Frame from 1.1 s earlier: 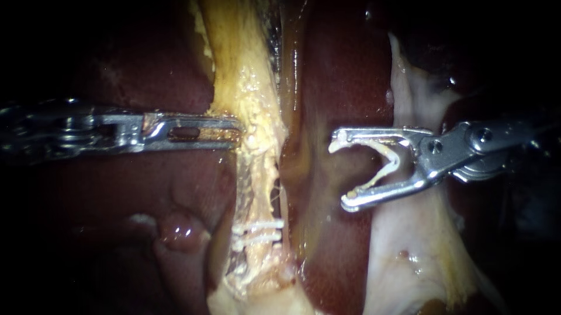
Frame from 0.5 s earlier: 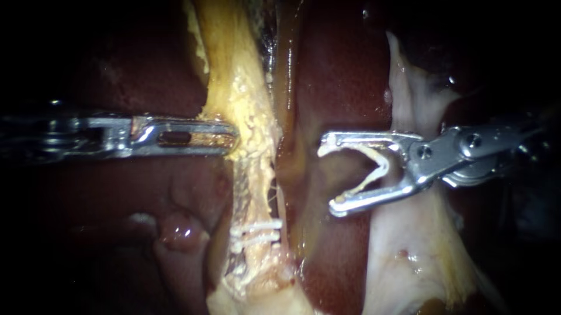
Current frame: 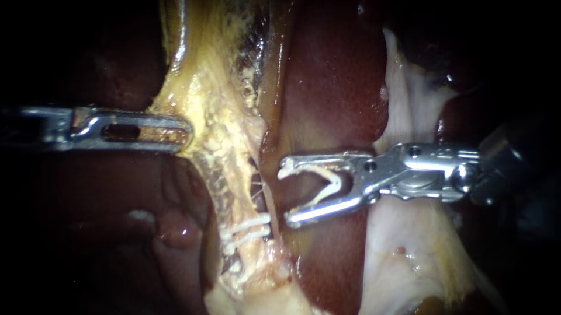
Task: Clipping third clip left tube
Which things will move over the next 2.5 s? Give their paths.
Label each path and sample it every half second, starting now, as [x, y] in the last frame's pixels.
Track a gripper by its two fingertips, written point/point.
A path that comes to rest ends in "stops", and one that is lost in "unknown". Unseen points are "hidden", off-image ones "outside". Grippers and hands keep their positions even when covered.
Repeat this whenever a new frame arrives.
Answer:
white surgical clip: [310, 187] [276, 202] [257, 209] [238, 215] [227, 218] [221, 187]
left gripper: [193, 133]/[191, 140] [184, 136]/[182, 143] stops
right gripper: [281, 163]/[287, 221] [250, 183]/[254, 234] [230, 192]/[238, 240] [209, 199]/[221, 248] [197, 207]/[210, 248] [195, 185]/[201, 208]

